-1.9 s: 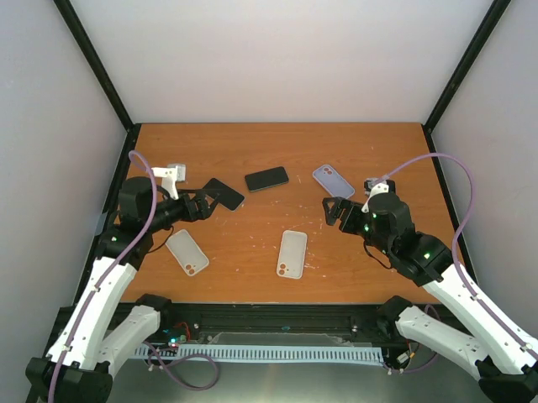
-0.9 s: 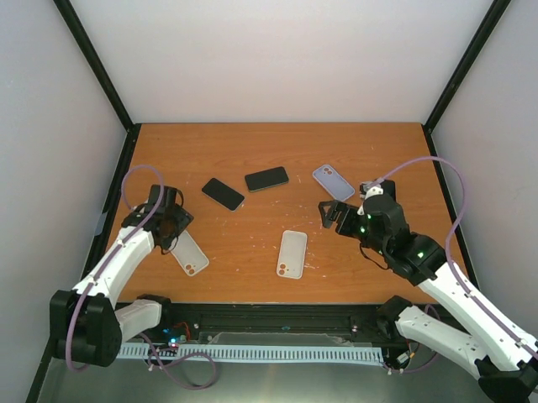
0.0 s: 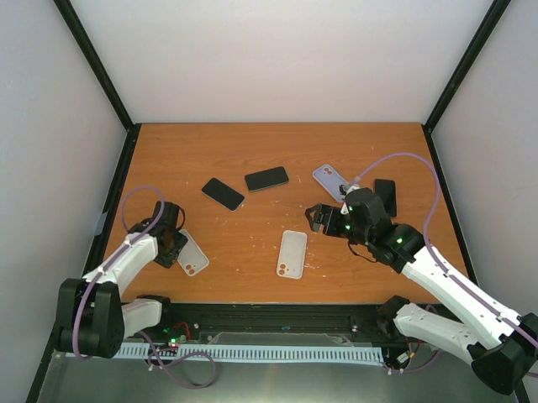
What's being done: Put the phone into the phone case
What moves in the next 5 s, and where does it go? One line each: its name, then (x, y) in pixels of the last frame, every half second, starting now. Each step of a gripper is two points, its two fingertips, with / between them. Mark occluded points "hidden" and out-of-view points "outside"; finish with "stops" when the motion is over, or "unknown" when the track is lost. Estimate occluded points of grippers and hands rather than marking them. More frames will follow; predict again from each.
white phone case: (187, 253) (196, 248) (197, 247) (199, 246) (208, 241) (226, 240) (230, 239) (230, 239) (238, 243) (242, 244) (245, 245)
robot's left gripper: (167, 258)/(177, 244) (185, 246)/(185, 246) (188, 242)/(197, 231) (174, 250)/(183, 239) (197, 244)/(198, 244) (217, 241)/(220, 238) (211, 237)/(215, 233) (211, 239)/(215, 235) (217, 234)/(220, 231) (218, 234)/(223, 229) (226, 235)/(232, 229)
robot's right gripper: (307, 212)/(333, 217) (296, 226)/(315, 229) (258, 240)/(273, 239) (255, 239)/(271, 237) (256, 241)/(272, 238) (248, 240)/(262, 237) (241, 240)/(252, 236) (242, 239)/(244, 238) (252, 245)/(252, 244) (254, 246)/(255, 246) (257, 247)/(259, 247)

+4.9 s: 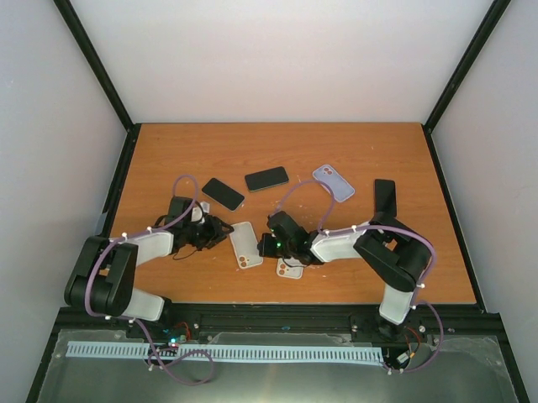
black phone: (223, 194) (223, 194) (223, 194) (223, 194) (223, 196) (221, 207) (227, 219) (237, 222) stops
white phone case: (245, 245) (245, 245) (245, 245) (245, 245) (245, 245) (245, 245) (249, 248) (255, 251) stops
robot's left gripper: (226, 235)/(232, 229) (214, 218)/(229, 206) (186, 173)/(205, 159) (199, 171)/(215, 160) (219, 174)/(234, 165) (209, 191)/(227, 182) (215, 216)/(234, 209) (227, 219)/(249, 216) (230, 217)/(257, 220) (229, 213)/(254, 217) (225, 210)/(250, 213)
robot's right gripper: (258, 247)/(258, 247) (260, 246)/(267, 245) (257, 235)/(280, 231) (264, 227)/(292, 223) (268, 226)/(296, 223) (274, 228)/(301, 225) (280, 233)/(307, 230) (281, 234)/(308, 232) (281, 235)/(308, 232) (283, 235)/(310, 232) (286, 236)/(313, 234)

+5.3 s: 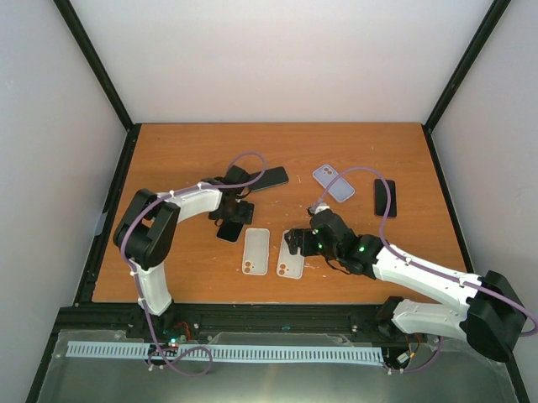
black phone: (233, 221) (232, 225) (234, 233) (243, 241) (255, 247) (257, 249) stops
robot's left gripper: (220, 217)/(247, 220) (223, 218)/(245, 221) (225, 228)/(248, 230) (235, 238)/(257, 237) (248, 244)/(269, 240) (249, 246)/(269, 242) (248, 246)/(269, 241) (243, 241)/(266, 236) (232, 245)/(249, 238) (238, 249)/(252, 244) (241, 248)/(254, 244)
robot's right gripper: (286, 235)/(313, 234) (287, 237)/(314, 235) (287, 237)/(314, 235) (288, 239)/(315, 237) (288, 239)/(315, 238) (287, 238)/(314, 237) (287, 238)/(314, 237) (286, 239)/(312, 238) (276, 249)/(286, 249) (267, 247)/(271, 248) (265, 247)/(270, 247)

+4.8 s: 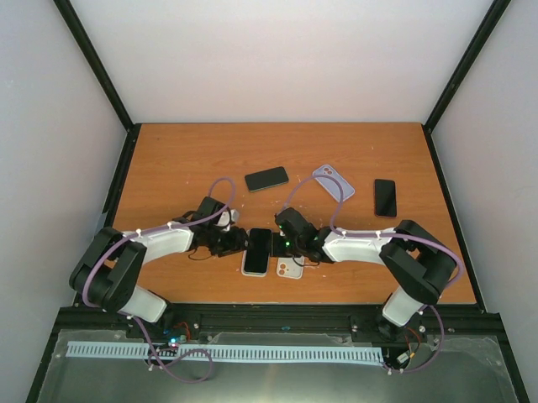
robot's left gripper: (239, 249)/(253, 245) (247, 247)/(257, 244) (246, 250)/(257, 246) (246, 251)/(255, 248) (247, 251)/(256, 248) (242, 258)/(255, 253) (242, 266)/(255, 261) (244, 266)/(253, 263) (245, 267)/(252, 263) (239, 255)/(250, 248) (243, 252)/(253, 246)
robot's right gripper: (266, 247)/(269, 247) (270, 244)/(275, 244) (268, 247)/(272, 247) (266, 248)/(269, 248) (266, 249)/(268, 249) (262, 255)/(268, 256) (261, 266)/(268, 266) (263, 267)/(267, 268) (265, 267)/(266, 267) (265, 262)/(271, 262) (264, 254)/(272, 254)

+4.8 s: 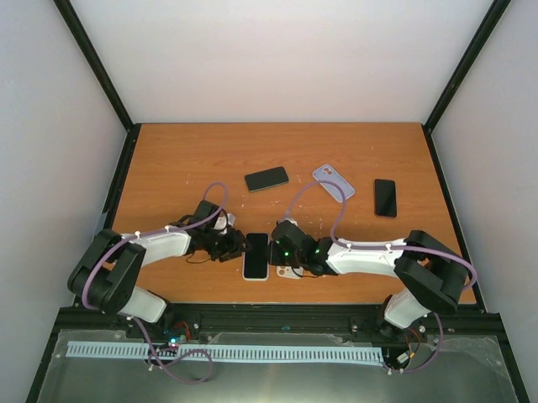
black phone: (256, 256) (257, 256) (260, 254) (264, 253) (267, 252) (267, 252) (264, 251) (257, 252) (253, 254) stops
white phone case: (256, 257) (256, 257) (259, 255) (262, 254) (266, 253) (265, 253) (262, 252) (256, 253) (253, 255) (251, 255) (248, 256)
robot's left gripper: (241, 253)/(252, 247) (246, 251)/(254, 246) (249, 247)/(255, 242) (257, 243)/(263, 239) (264, 239)/(269, 236) (264, 238)/(271, 235) (261, 238)/(268, 235) (246, 245)/(256, 241) (238, 248)/(250, 244) (237, 252)/(246, 248) (239, 252)/(245, 250)
robot's right gripper: (265, 252)/(273, 252) (264, 255)/(269, 255) (267, 253)/(271, 253) (272, 251)/(275, 252) (273, 251)/(276, 252) (272, 251)/(276, 252) (272, 251)/(275, 252) (268, 252)/(272, 253) (266, 252)/(271, 252) (258, 248)/(267, 251) (252, 245)/(262, 250)

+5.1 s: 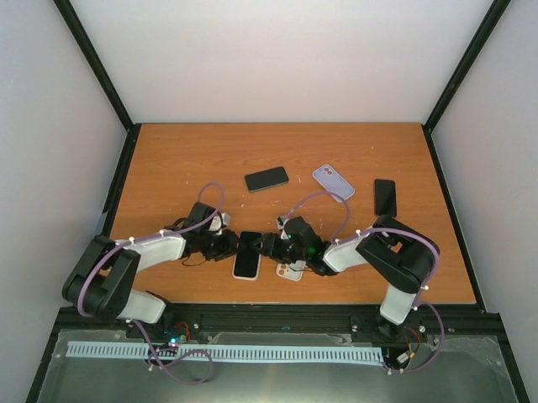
black phone: (248, 254) (244, 254) (242, 255) (241, 255) (245, 258) (247, 260) (251, 259) (259, 253) (266, 248) stops
white phone case: (247, 256) (244, 254) (242, 256) (242, 256) (246, 258) (248, 261) (252, 259) (259, 253) (266, 248) stops
robot's left gripper: (237, 252)/(246, 248) (234, 253)/(243, 249) (231, 256)/(239, 252) (231, 256)/(239, 252) (235, 260)/(244, 256) (237, 262)/(246, 258) (238, 260)/(247, 257) (241, 238)/(252, 233) (245, 215)/(252, 214) (250, 221)/(251, 222) (251, 223)/(251, 224)
robot's right gripper: (250, 245)/(260, 250) (245, 243)/(255, 248) (244, 245)/(252, 249) (245, 245)/(251, 249) (247, 245)/(253, 249) (249, 248)/(255, 251) (251, 260)/(254, 261) (260, 257)/(262, 258) (273, 244)/(274, 243) (271, 245)/(272, 244) (267, 243)/(269, 241)

